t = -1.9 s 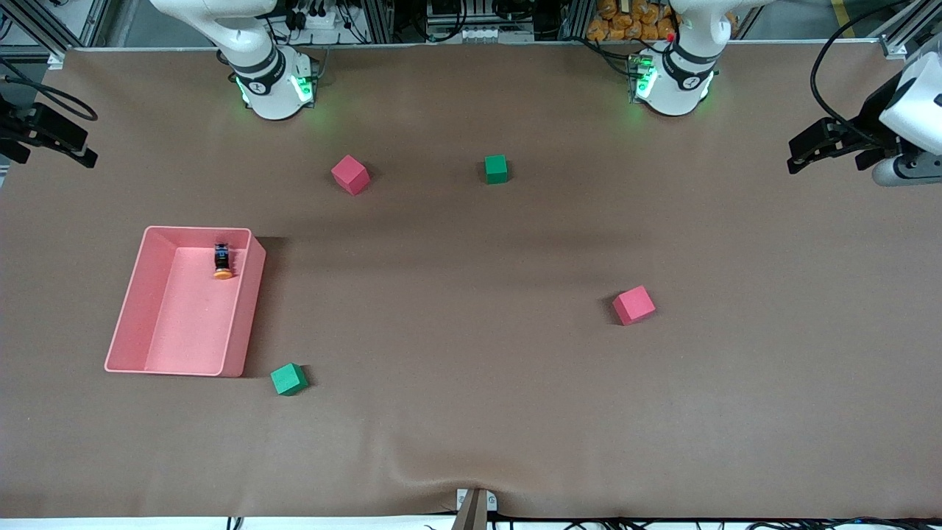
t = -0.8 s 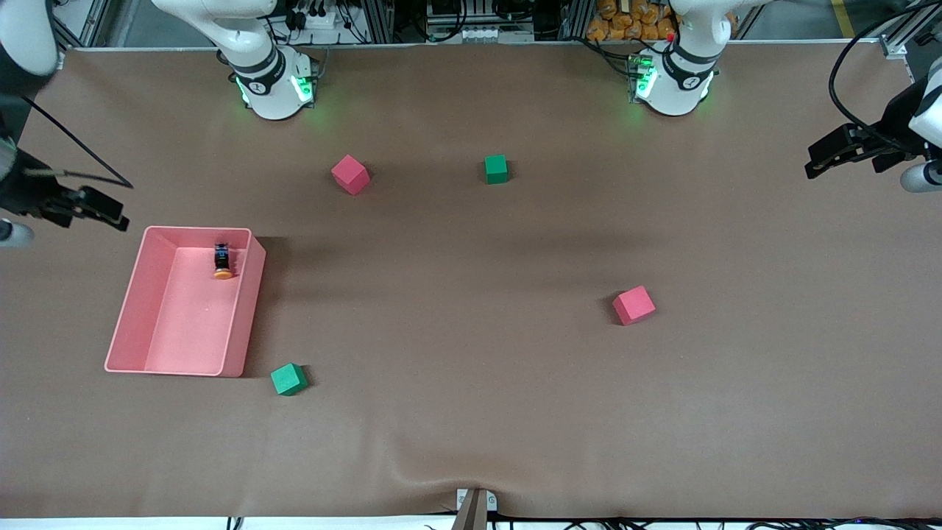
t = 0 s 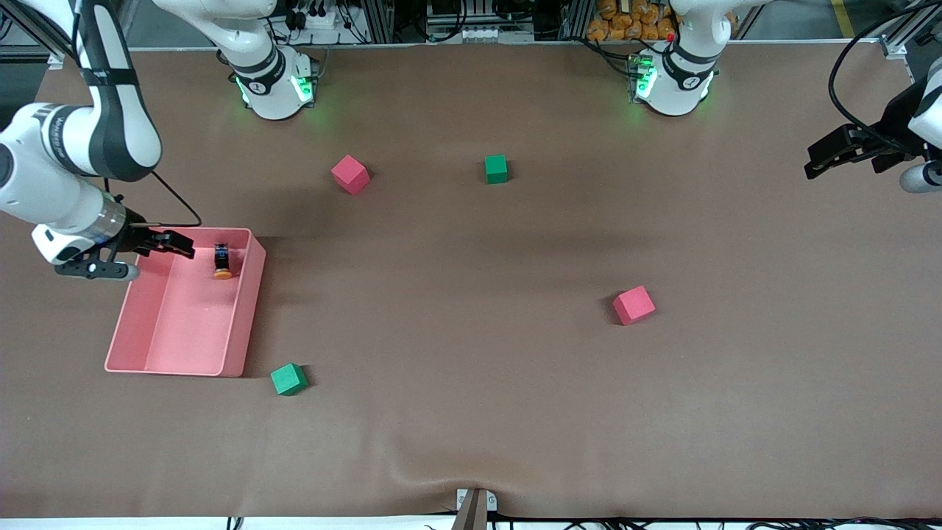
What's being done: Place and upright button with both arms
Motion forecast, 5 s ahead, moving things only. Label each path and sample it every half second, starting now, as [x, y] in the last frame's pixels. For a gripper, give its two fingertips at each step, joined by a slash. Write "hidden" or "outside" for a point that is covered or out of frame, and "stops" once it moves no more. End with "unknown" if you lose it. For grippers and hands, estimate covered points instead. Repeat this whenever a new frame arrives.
black push button with orange cap: [222, 261] [222, 261] [222, 261] [222, 261] [222, 261] [222, 261] [222, 261] [222, 261] [222, 261] [214, 267] [192, 275]
robot's right gripper: [150, 252]/[191, 254] [152, 261]/[192, 261] [167, 267]/[204, 266] [178, 271]/[215, 268] [187, 273]/[225, 268] [194, 268]/[231, 264] [199, 268]/[235, 265] [200, 268]/[236, 264] [207, 268]/[233, 265] [214, 269]/[226, 268] [187, 285]/[201, 283]

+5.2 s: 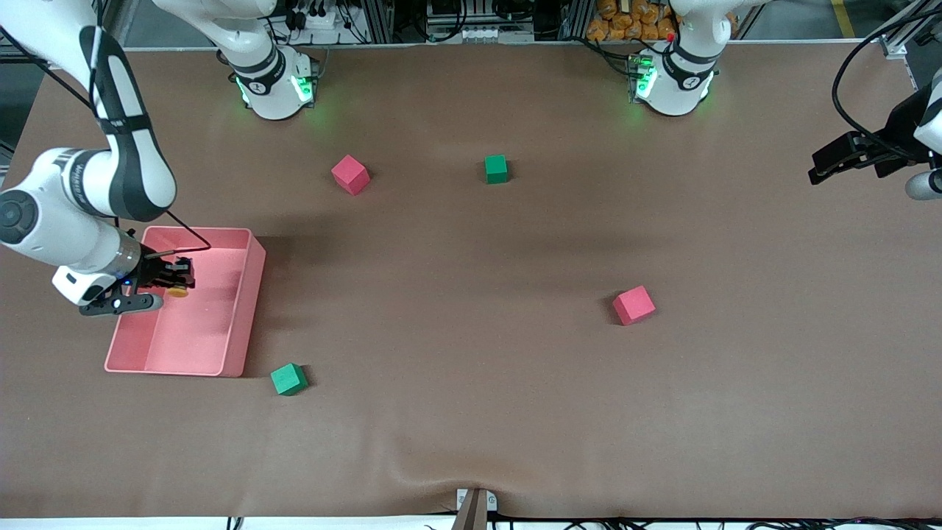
black push button with orange cap: [178, 278] [267, 275] [405, 270] [478, 270] [524, 264] stops
robot's left gripper: [814, 180]/[875, 172] [814, 180]/[875, 172] [809, 181]/[870, 173] [783, 193]/[839, 188] [744, 211]/[797, 211] [677, 229]/[728, 233] [641, 246]/[691, 253] [602, 243]/[650, 249] [586, 241]/[634, 248] [555, 236]/[602, 237] [529, 251]/[570, 241]
robot's right gripper: [176, 285]/[191, 283] [265, 287]/[280, 280] [393, 285]/[406, 278] [466, 282]/[480, 278] [512, 275]/[525, 272] [500, 285]/[535, 277] [461, 304]/[503, 297] [370, 331]/[414, 324] [248, 325]/[294, 314] [127, 264]/[181, 252] [76, 210]/[135, 205]

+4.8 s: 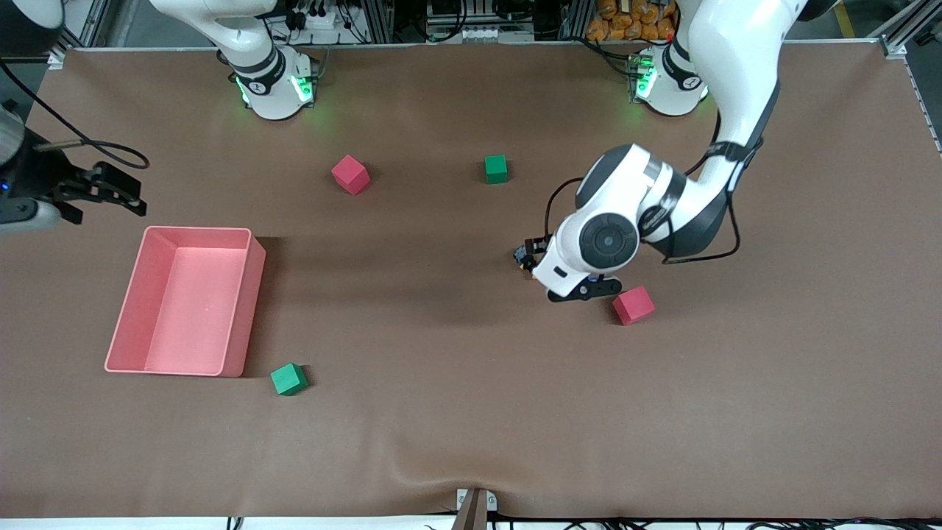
robot's left gripper: [538, 245]/[582, 238] [509, 268]/[545, 250] [507, 272]/[538, 251] [510, 267]/[538, 244] [512, 261]/[539, 240] [516, 258]/[537, 241] [516, 262]/[537, 245] [515, 263]/[534, 246] [515, 263]/[533, 247] [517, 261]/[529, 251] [513, 261]/[525, 251]
robot's right gripper: [83, 218]/[142, 210] [55, 204]/[116, 202] [52, 203]/[111, 204] [50, 202]/[108, 203] [47, 202]/[105, 203] [52, 203]/[110, 203] [57, 204]/[116, 204] stops

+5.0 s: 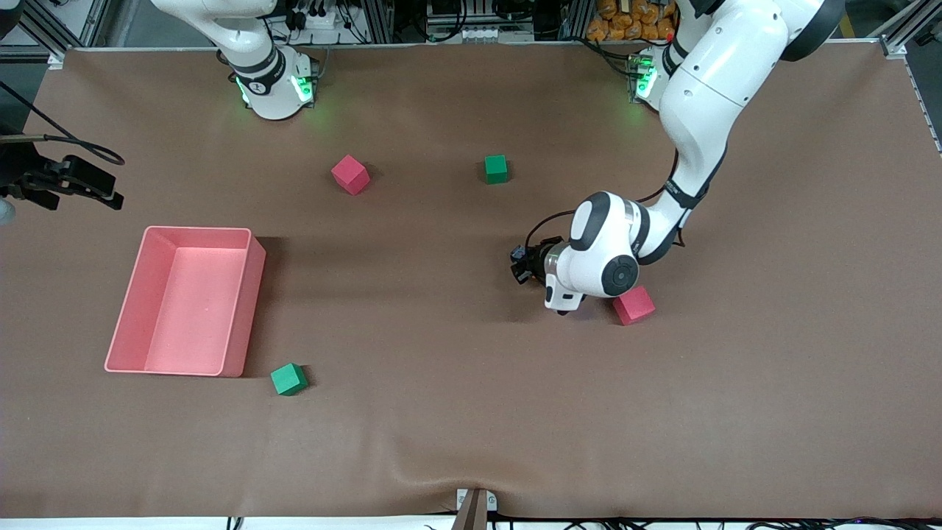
black push button with orange cap: [527, 262] hidden hidden [456, 251] stops
robot's left gripper: [513, 261]/[525, 251] [473, 252]/[484, 240] [453, 253]/[466, 243] [442, 253]/[457, 246] [445, 261]/[461, 256] [447, 261]/[463, 256] [437, 258]/[472, 247] [428, 240]/[463, 226] [406, 196]/[442, 178] [459, 211]/[497, 184] [584, 242]/[631, 217]
robot's right gripper: [60, 204]/[119, 204] [60, 204]/[119, 204] [64, 205]/[123, 204] [73, 210]/[132, 208] [68, 216]/[127, 214] [70, 218]/[128, 216] [70, 218]/[129, 216] [62, 220]/[119, 220] [66, 193]/[125, 193] [43, 187]/[103, 189] [39, 186]/[98, 189]

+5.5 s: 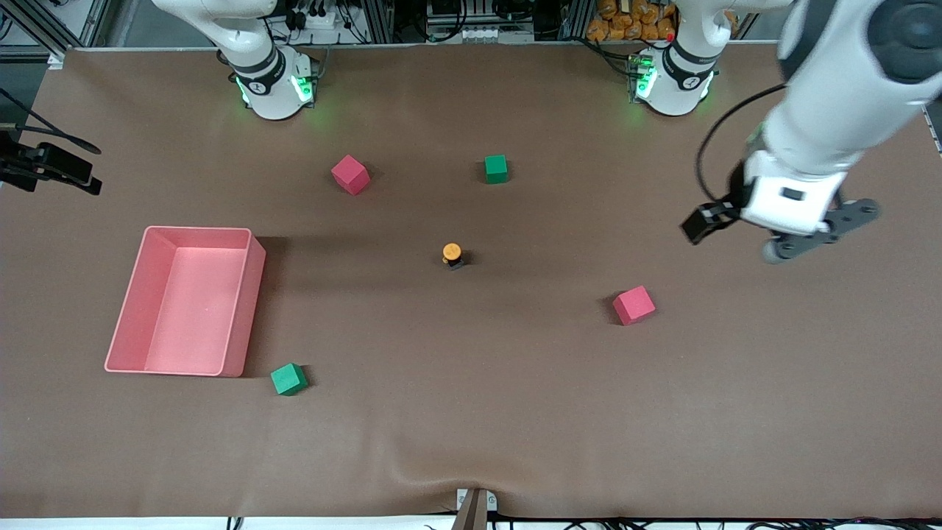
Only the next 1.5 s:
robot's left gripper: [695, 239]/[747, 215] [789, 196]/[853, 183] [804, 183]/[870, 176] [797, 160]/[864, 159]

